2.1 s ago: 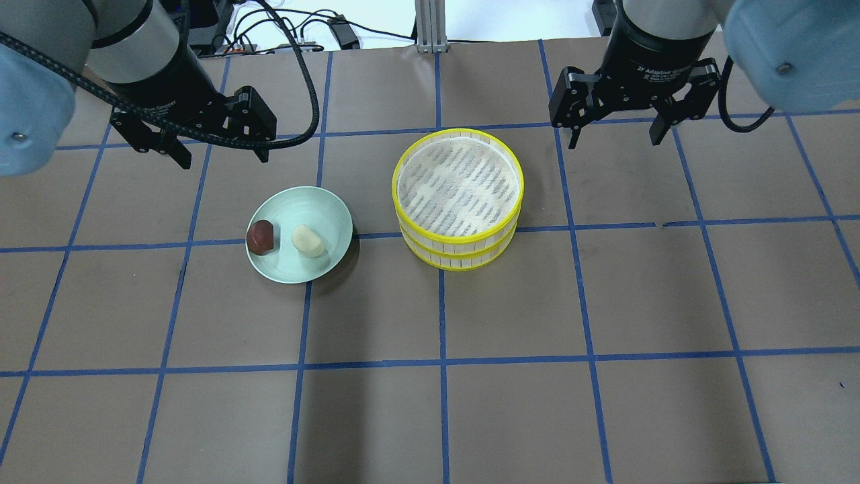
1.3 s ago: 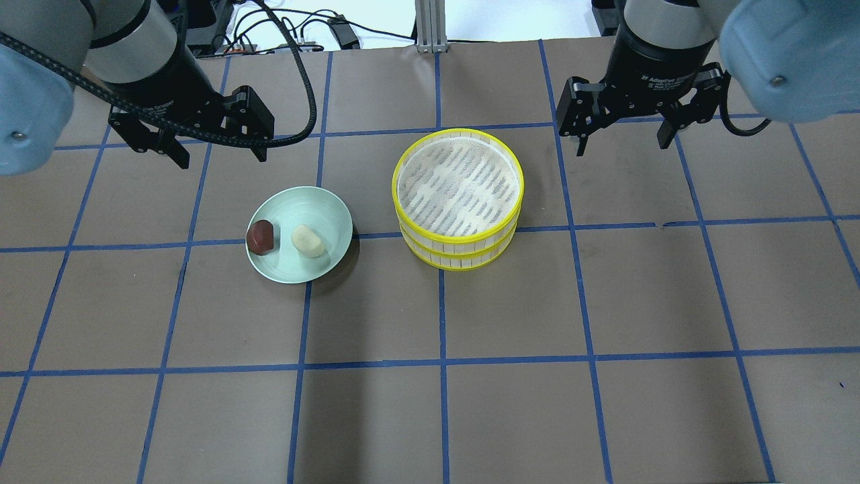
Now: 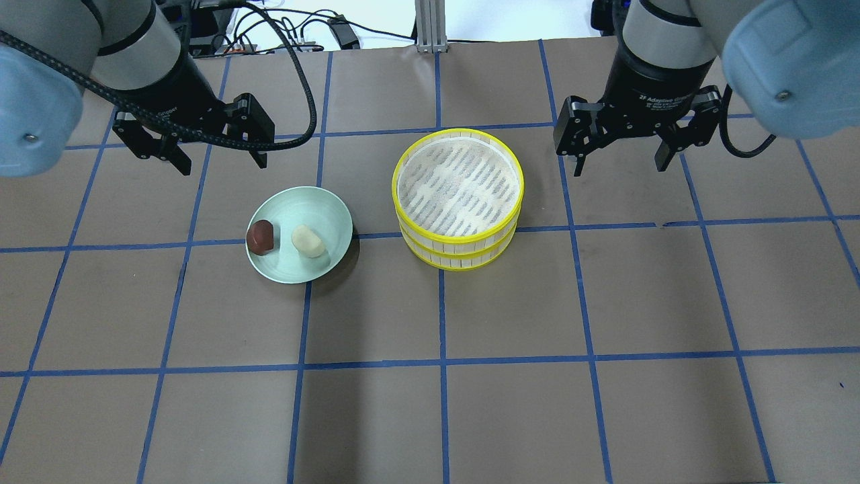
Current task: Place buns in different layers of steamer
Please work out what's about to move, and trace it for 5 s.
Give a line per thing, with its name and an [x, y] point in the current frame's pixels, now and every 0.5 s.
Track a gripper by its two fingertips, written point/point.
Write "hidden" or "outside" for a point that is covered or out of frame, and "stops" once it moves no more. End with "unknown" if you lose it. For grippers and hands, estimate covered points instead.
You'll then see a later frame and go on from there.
yellow-rimmed steamer tier with cloth liner: [458, 192] [458, 192] [458, 192] [458, 192] [457, 195] [466, 198] [516, 182] [595, 179] [625, 177] [636, 174] [644, 172]
white bun: [309, 241] [309, 241] [309, 241] [309, 241] [309, 241] [309, 241] [310, 240] [314, 231] [354, 176] [408, 179] [447, 197]
left gripper: [187, 172]/[263, 167] [216, 183]/[285, 175] [238, 200]/[302, 189] [259, 218]/[319, 203] [270, 234]/[327, 217] [283, 252]/[331, 236] [295, 246]/[328, 235] [302, 227]/[318, 221] [343, 172]/[357, 166] [399, 176]/[413, 171] [437, 196]/[459, 191]
right gripper: [576, 175]/[661, 169] [531, 178]/[602, 181] [513, 188]/[575, 191] [498, 199]/[551, 201] [500, 203]/[537, 205] [528, 200]/[539, 201] [585, 183]/[597, 184] [668, 173]/[681, 173] [700, 172]/[713, 170] [711, 170]/[725, 167] [719, 169]/[734, 165]

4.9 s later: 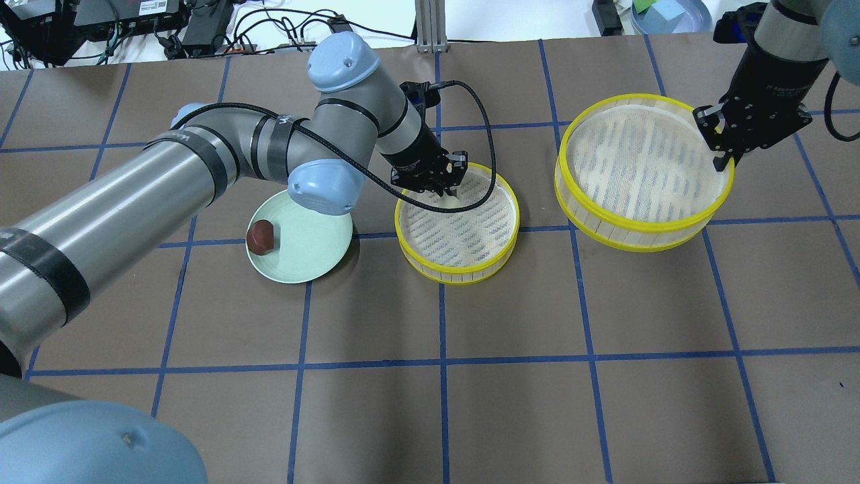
yellow-rimmed steamer tier with cloth liner: [644, 172] [645, 173] [645, 173] [645, 173] [614, 172] [579, 170] [538, 173] [494, 181] [468, 191] [463, 197] [460, 203]
white bun: [447, 198] [443, 196] [435, 192] [423, 216] [422, 218] [422, 218] [422, 218] [422, 218] hidden hidden hidden
left gripper: [441, 195]/[456, 191] [425, 200]/[473, 191] [420, 197]/[477, 183] [384, 188]/[441, 174] [323, 200]/[379, 194] [259, 215]/[314, 215] [225, 226]/[279, 230] [235, 230]/[287, 234] [242, 232]/[291, 235] [251, 226]/[287, 228] [259, 218]/[283, 219]
right gripper: [719, 169]/[734, 165] [720, 169]/[735, 165] [722, 169]/[736, 165] [722, 169]/[736, 165] [688, 171]/[702, 169] [651, 172]/[664, 173] [607, 178]/[619, 179] [559, 188]/[571, 190] [530, 197]/[541, 199] [523, 203]/[534, 206] [520, 210]/[531, 212]

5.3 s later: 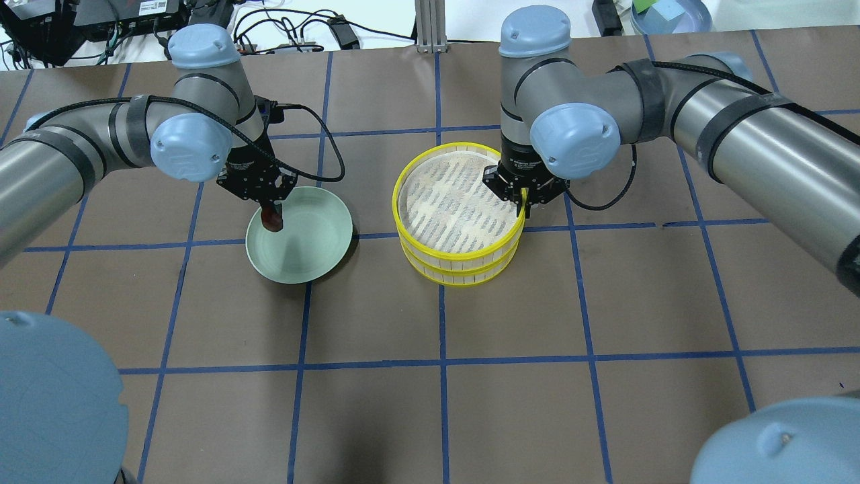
brown bun: [271, 216] [316, 203] [360, 191] [409, 179] [445, 173] [474, 190] [449, 186] [430, 180] stops
left gripper: [265, 212]/[279, 214] [308, 198]/[323, 199] [351, 185]/[367, 184] [400, 172]/[416, 170] [418, 178]/[451, 165] [423, 183]/[479, 160] [380, 175]/[440, 157] [348, 169]/[410, 155] [245, 155]/[316, 149] [189, 154]/[264, 148] [173, 161]/[252, 155]
right gripper: [517, 214]/[528, 216] [535, 196]/[568, 198] [553, 177]/[609, 180] [578, 155]/[655, 158] [575, 149]/[661, 150] [570, 148]/[660, 148] stops

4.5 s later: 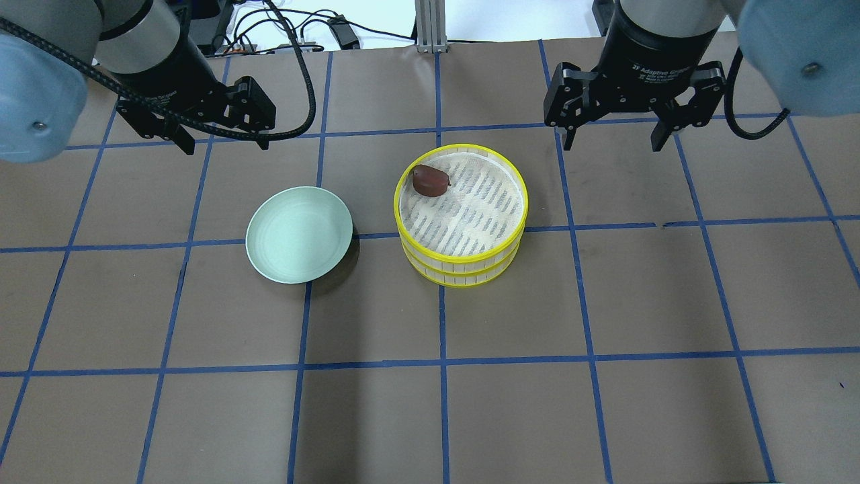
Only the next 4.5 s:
left gripper: [189, 153]/[265, 148] [174, 160]/[253, 155] [136, 153]/[216, 146] [158, 155]/[236, 150] [195, 161]/[271, 158] [185, 161]/[262, 163] stops

